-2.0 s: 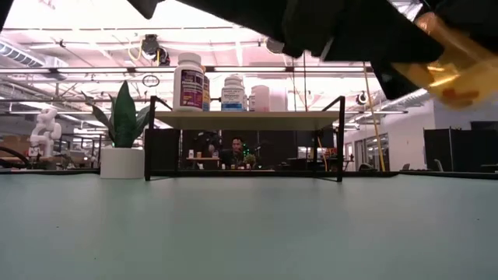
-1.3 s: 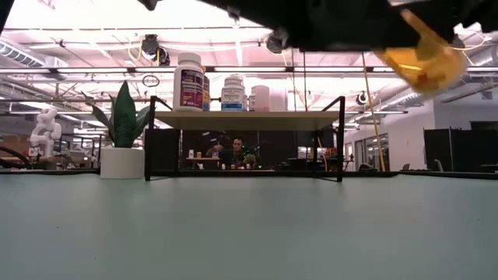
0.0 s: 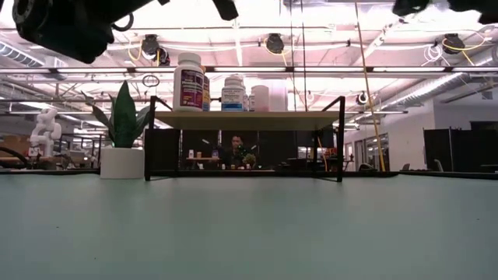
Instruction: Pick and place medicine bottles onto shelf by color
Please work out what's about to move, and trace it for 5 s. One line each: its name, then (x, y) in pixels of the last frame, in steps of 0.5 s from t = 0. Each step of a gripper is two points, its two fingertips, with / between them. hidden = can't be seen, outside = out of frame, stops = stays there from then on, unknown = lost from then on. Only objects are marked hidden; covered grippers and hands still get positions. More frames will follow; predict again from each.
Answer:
amber pill bottle: hidden hidden hidden hidden hidden hidden hidden (299, 38) (288, 85) (290, 98) (291, 99)
robot's left gripper: outside outside outside outside outside outside (289, 101)/(304, 82) (254, 160)/(274, 159) (237, 180)/(256, 182) (236, 181)/(256, 182) (221, 191)/(243, 192)
robot's right gripper: outside outside outside outside outside outside outside (296, 20)/(300, 27) (282, 77)/(287, 83) (283, 85)/(289, 93) (283, 85)/(287, 92)

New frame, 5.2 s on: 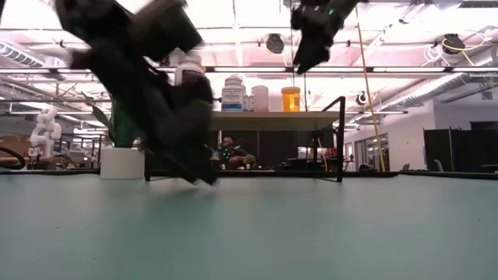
robot's left gripper: (201, 184)/(220, 185) (166, 27)/(173, 15) (165, 48)/(165, 47) (151, 45)/(151, 44) (135, 63)/(135, 62) (129, 67)/(129, 67) (126, 66)/(126, 66) (118, 65)/(117, 65) (119, 82)/(118, 81) stops
robot's right gripper: (291, 68)/(295, 76) (310, 33)/(310, 44) (351, 30)/(346, 34) (357, 51)/(357, 51) (372, 69)/(372, 69) (382, 61)/(382, 61) (384, 38)/(384, 38) (408, 23)/(408, 23) (400, 41)/(400, 41) (391, 51)/(391, 51) (391, 51)/(391, 51)

